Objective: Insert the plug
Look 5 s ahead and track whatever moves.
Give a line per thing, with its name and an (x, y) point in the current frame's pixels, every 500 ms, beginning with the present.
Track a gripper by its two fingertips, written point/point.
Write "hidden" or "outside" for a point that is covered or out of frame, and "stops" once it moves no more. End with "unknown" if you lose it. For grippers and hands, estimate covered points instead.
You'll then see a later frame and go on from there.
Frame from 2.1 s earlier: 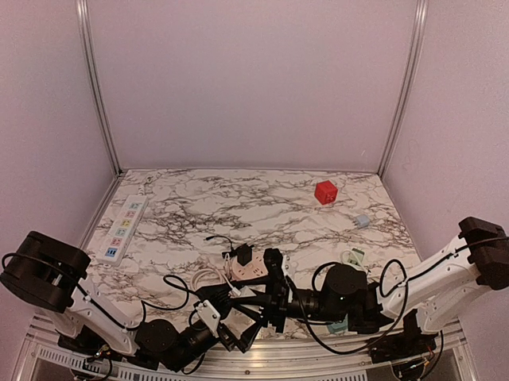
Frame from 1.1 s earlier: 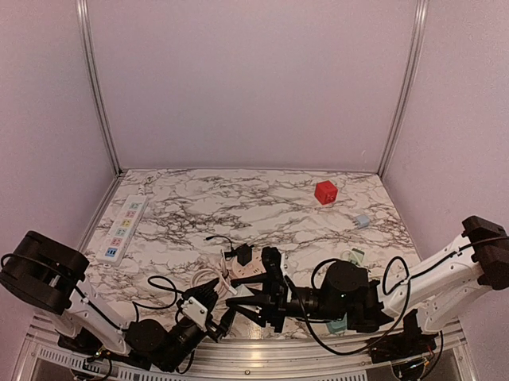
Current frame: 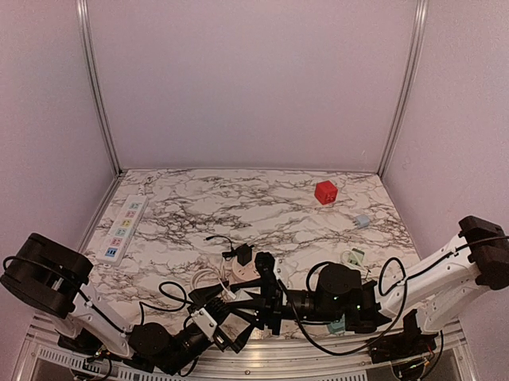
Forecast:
white charger plug: (242, 299) (238, 302) (235, 304) (234, 304) (234, 304) (234, 304) (233, 305) (233, 304) (232, 297) (251, 289) (259, 289)
robot's left gripper: (229, 284)/(261, 317) (225, 284)/(259, 314) (213, 279)/(249, 305) (213, 280)/(249, 306) (214, 280)/(250, 307) (214, 280)/(250, 306) (219, 284)/(254, 310) (218, 283)/(253, 310) (209, 269)/(240, 293) (199, 262)/(229, 280) (224, 270)/(249, 298)
robot's right gripper: (226, 306)/(231, 292) (221, 312)/(226, 297) (215, 315)/(219, 300) (214, 316)/(219, 301) (215, 315)/(219, 300) (215, 314)/(221, 298) (217, 315)/(223, 301) (217, 313)/(222, 299) (214, 301)/(221, 286) (230, 296)/(238, 282) (252, 277)/(258, 267)

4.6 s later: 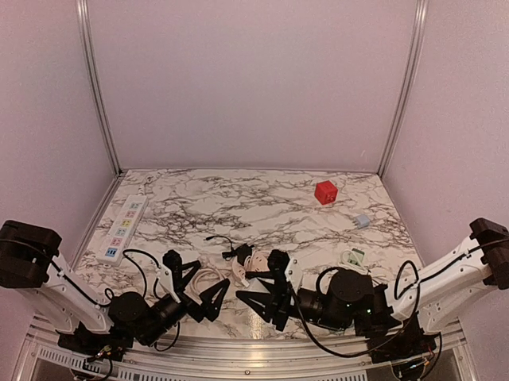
white charger plug: (256, 287) (261, 290) (259, 297) (249, 298) (258, 296) (258, 298) (258, 300) (256, 308) (252, 320) (250, 324) (255, 325)
robot's left gripper: (199, 263)/(228, 280) (241, 280)/(265, 316) (238, 286)/(266, 322) (227, 284)/(259, 317) (214, 280)/(248, 306) (244, 303)/(274, 337) (239, 305)/(266, 342) (239, 305)/(265, 342) (238, 304)/(265, 343) (240, 303)/(268, 340) (240, 302)/(269, 337)
robot's right gripper: (238, 291)/(246, 277) (251, 277)/(256, 268) (244, 293)/(247, 288) (234, 294)/(237, 289) (244, 291)/(246, 286) (244, 293)/(246, 288) (244, 295)/(246, 290) (243, 303)/(244, 297) (236, 319)/(237, 313) (235, 321)/(235, 316) (240, 325)/(241, 320)

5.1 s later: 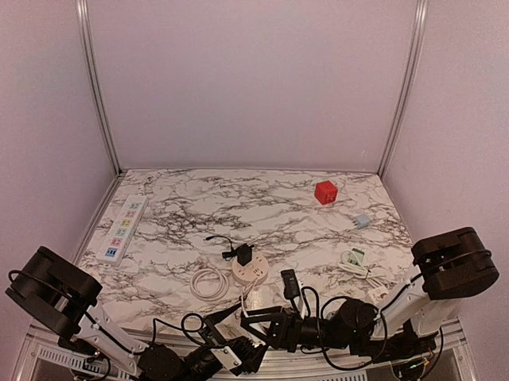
white charger plug: (257, 325) (261, 318) (266, 315) (267, 325) (266, 310) (271, 261) (266, 246) (261, 251) (258, 253) stops
robot's left gripper: (242, 302)/(270, 336) (236, 298)/(263, 329) (232, 296)/(260, 327) (212, 281)/(243, 306) (195, 269)/(231, 291) (172, 258)/(211, 279) (167, 256)/(206, 276) stops
robot's right gripper: (242, 324)/(243, 319) (250, 312)/(250, 308) (252, 311)/(252, 306) (252, 320)/(253, 314) (245, 330)/(249, 321) (259, 248)/(272, 238) (252, 231)/(263, 222) (247, 253)/(255, 244) (245, 256)/(253, 247) (242, 257)/(251, 249) (247, 261)/(255, 253)

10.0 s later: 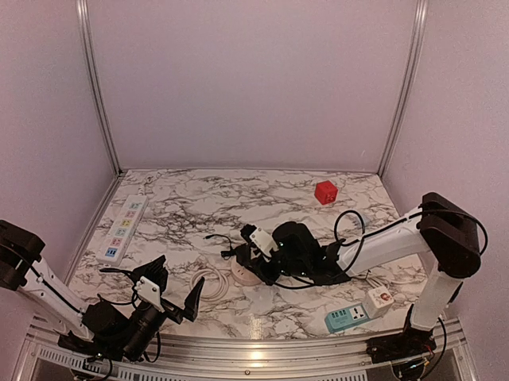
white charger plug: (254, 256) (251, 252) (246, 250) (232, 245) (226, 242) hidden hidden hidden (222, 247) stops
round pink power socket: (248, 269) (245, 267) (242, 264) (228, 259) (220, 256) (217, 254) stops
black power adapter: (242, 252) (238, 251) (235, 248) (221, 243) (214, 240) stops
coiled pink cord: (209, 283) (208, 283) (206, 282) (194, 276) (187, 272) (184, 269) stops
robot's right gripper: (246, 265)/(254, 256) (242, 263)/(251, 254) (239, 261)/(247, 253) (222, 258)/(231, 251) (217, 257)/(226, 251) (214, 258)/(223, 251) (213, 258)/(222, 251) (215, 260)/(228, 250) (226, 277)/(247, 258) (226, 278)/(249, 253) (217, 292)/(236, 265)

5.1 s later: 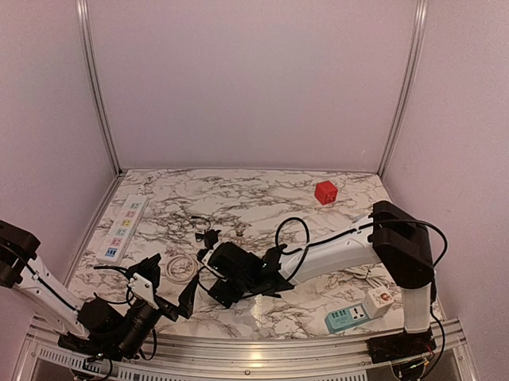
white charger plug: (222, 247) (222, 247) (222, 247) (222, 247) (222, 247) hidden hidden hidden hidden hidden (289, 233)
round pink power socket: (216, 254) (216, 254) (216, 254) (216, 254) (216, 254) hidden hidden hidden hidden (278, 242) (283, 240)
coiled pink cord: (182, 268) (182, 268) (182, 268) (182, 268) (182, 268) (182, 268) (192, 266) (216, 261) (237, 256) (242, 255) (247, 252)
robot's left gripper: (160, 256)/(198, 276) (161, 256)/(198, 276) (162, 256)/(200, 276) (163, 257)/(201, 277) (163, 257)/(201, 276) (158, 255)/(195, 272) (141, 251)/(174, 263) (137, 250)/(168, 258) stops
robot's right gripper: (216, 292)/(236, 265) (236, 276)/(259, 254) (251, 266)/(276, 248) (263, 267)/(288, 248) (265, 267)/(288, 248) (192, 269)/(213, 239) (201, 244)/(222, 221) (237, 236)/(258, 215) (251, 231)/(274, 213) (240, 236)/(263, 216) (259, 227)/(281, 210)

